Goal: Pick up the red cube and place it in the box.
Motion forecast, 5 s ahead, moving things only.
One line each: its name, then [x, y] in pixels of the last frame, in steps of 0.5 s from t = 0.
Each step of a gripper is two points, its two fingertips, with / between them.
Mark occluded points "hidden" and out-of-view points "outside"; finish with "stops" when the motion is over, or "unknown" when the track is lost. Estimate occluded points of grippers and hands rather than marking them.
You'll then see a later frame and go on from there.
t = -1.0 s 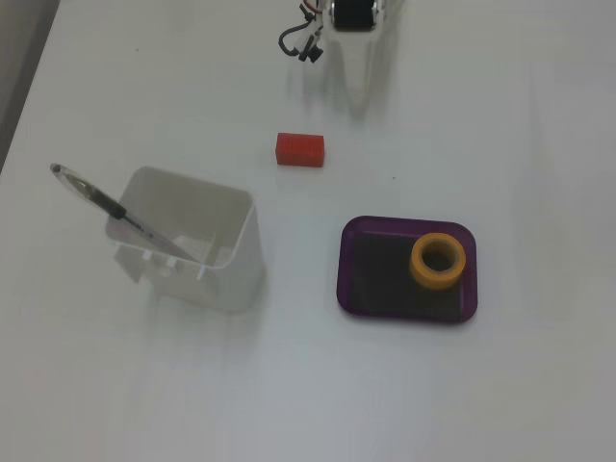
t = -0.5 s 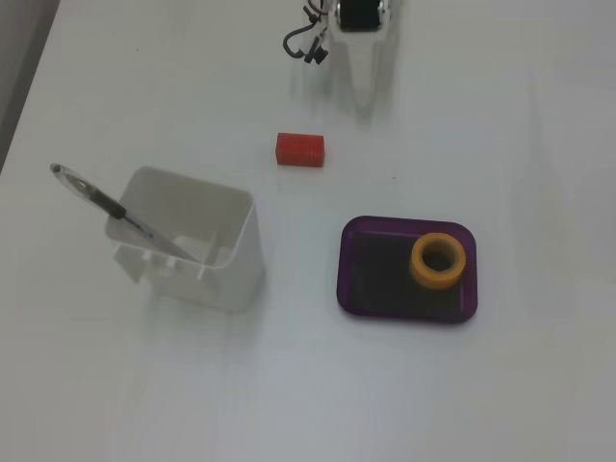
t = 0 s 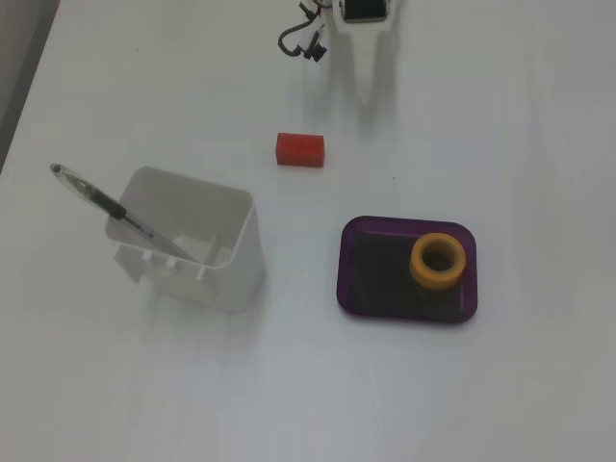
red cube: [300, 150] [300, 150] [300, 150] [302, 143] [359, 89] [418, 85] [401, 167] [372, 219] [372, 234] [375, 246] [375, 252]
gripper: [363, 90]/[363, 91] [318, 91]/[319, 97] [308, 131]/[308, 155] [297, 142]/[297, 150] [324, 102]/[324, 107] [415, 92]/[416, 93] [383, 180]/[382, 183] [373, 227]/[372, 230] [370, 244]/[370, 248] [373, 243]/[371, 257] [377, 155]/[366, 176]

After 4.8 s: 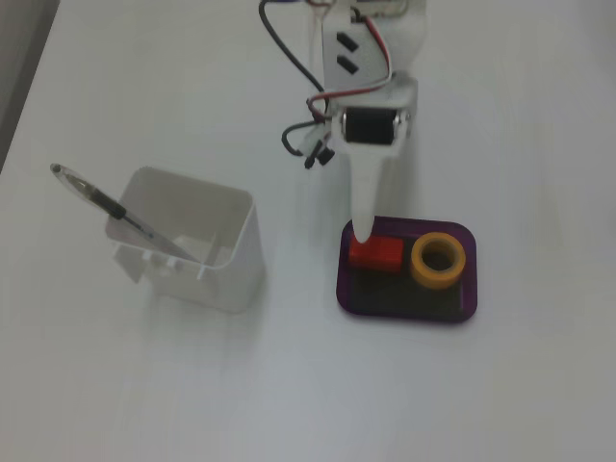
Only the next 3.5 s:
gripper: [376, 211]/[367, 235] [374, 85]/[363, 101] [367, 91]/[358, 102] [366, 108]/[357, 121] [365, 107]/[365, 108] stops

